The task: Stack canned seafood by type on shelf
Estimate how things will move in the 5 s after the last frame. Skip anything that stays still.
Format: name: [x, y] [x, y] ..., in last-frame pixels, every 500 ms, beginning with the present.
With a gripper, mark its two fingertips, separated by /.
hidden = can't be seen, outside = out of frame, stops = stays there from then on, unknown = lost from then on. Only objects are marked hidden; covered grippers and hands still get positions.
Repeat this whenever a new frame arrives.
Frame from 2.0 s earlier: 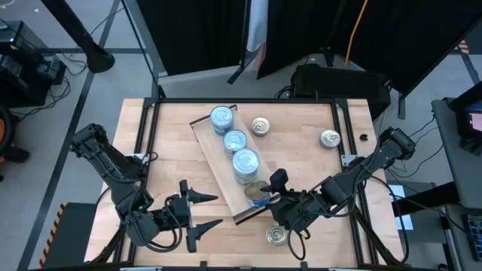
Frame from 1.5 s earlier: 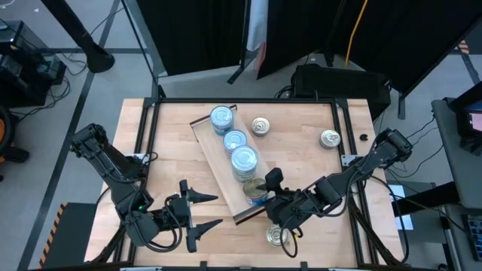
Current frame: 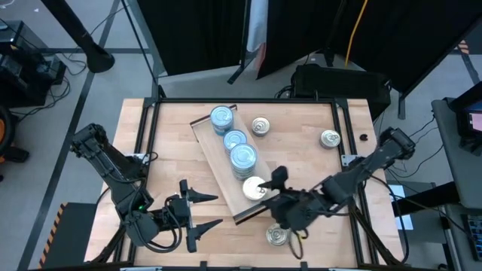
blue-labelled pull-tab tuna can: [261, 126] [261, 126] [261, 126] [261, 126] [261, 126] [260, 126] [260, 126] [259, 126] [262, 131] [266, 136] [266, 137]
robot's left gripper: [219, 198]/[223, 220] [220, 191]/[226, 212] [229, 172]/[237, 192] stops
robot's right gripper: [261, 201]/[258, 185] [295, 154]/[297, 143] [290, 124]/[290, 124] [275, 120]/[275, 120] [267, 127]/[267, 127] [266, 131]/[266, 131] [266, 127]/[266, 127] [266, 129]/[266, 129] [275, 137]/[275, 137] [283, 141]/[283, 141] [277, 140]/[276, 132]

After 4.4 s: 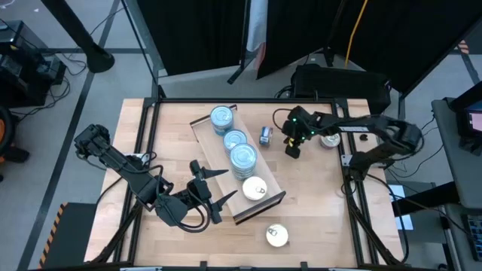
blue-labelled pull-tab tuna can: [266, 136] [266, 137] [265, 136] [265, 136] [266, 136] [268, 137] [275, 138] [276, 138] hidden hidden hidden
robot's right gripper: [283, 142]/[283, 142] [279, 138]/[279, 132] [272, 138]/[270, 129] [270, 137]/[267, 130] [272, 138]/[270, 131] [274, 141]/[272, 135] [279, 139]/[280, 131] [277, 133]/[288, 124] [270, 133]/[285, 126] [270, 138]/[285, 129] [289, 144]/[299, 135]

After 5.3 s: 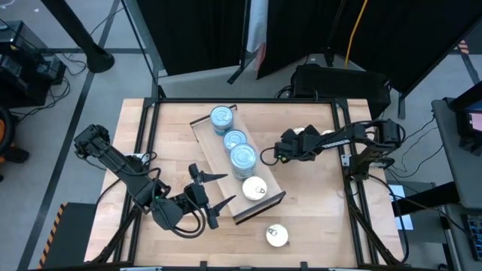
blue-labelled pull-tab tuna can: [299, 136] [300, 139] [304, 138] [305, 138] [302, 140] [297, 145] stops
robot's right gripper: [292, 142]/[298, 137] [292, 143]/[295, 140] [299, 144]/[299, 144] [305, 144]/[305, 144] [304, 151]/[304, 151] [296, 159]/[296, 159] [296, 151]/[298, 137] [298, 146]/[301, 129] [298, 152]/[300, 138] [298, 149]/[299, 142] [296, 147]/[297, 140]

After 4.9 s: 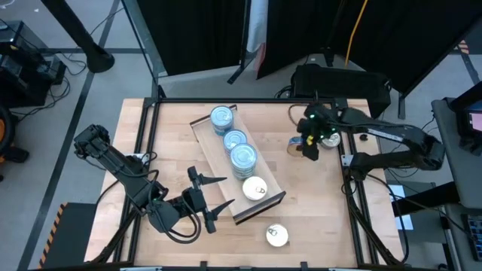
blue-labelled pull-tab tuna can: [297, 147] [297, 149] [286, 162] [272, 178] [258, 193] [257, 191] [257, 188] stops
robot's right gripper: [297, 149]/[298, 142] [298, 146]/[297, 140] [291, 165]/[288, 160] [267, 187]/[266, 181] [258, 193]/[258, 187] [256, 187]/[258, 180] [256, 189]/[260, 176] [257, 191]/[259, 173] [271, 182]/[273, 161] [303, 154]/[314, 140] [323, 136]/[325, 134]

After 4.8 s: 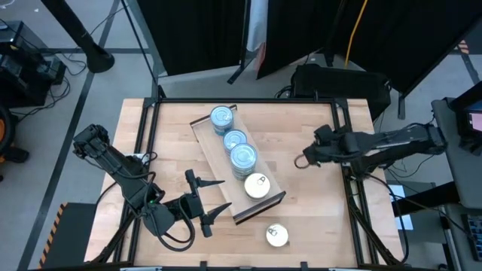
blue-labelled pull-tab tuna can: hidden hidden hidden hidden hidden hidden hidden [308, 142] [300, 145] [293, 145] [290, 145]
robot's right gripper: [314, 142]/[323, 136] [325, 133]/[325, 133] [323, 138]/[323, 138] [319, 138]/[319, 138] [313, 139]/[313, 139] [310, 139]/[310, 139] [307, 140]/[307, 140] [300, 144]/[300, 144] [301, 152]/[301, 152] [301, 151]/[301, 149] [298, 151]/[301, 136]

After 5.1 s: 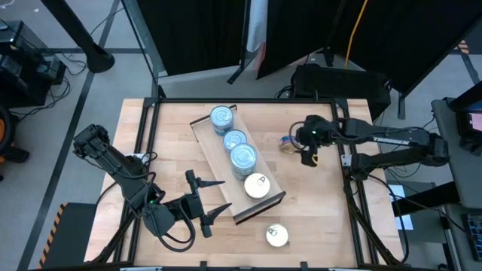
blue-labelled pull-tab tuna can: [288, 145] [288, 145] [289, 145] [293, 146] [291, 152] [283, 163] [273, 176] [265, 188] [261, 185] [259, 181] [259, 180]
robot's right gripper: [296, 151]/[298, 137] [291, 148]/[292, 134] [289, 149]/[289, 136] [291, 149]/[292, 142] [298, 149]/[299, 142] [297, 154]/[295, 150] [273, 178]/[271, 172] [262, 190]/[261, 184] [258, 184]/[257, 179] [257, 180]/[256, 174] [256, 177]/[256, 171]

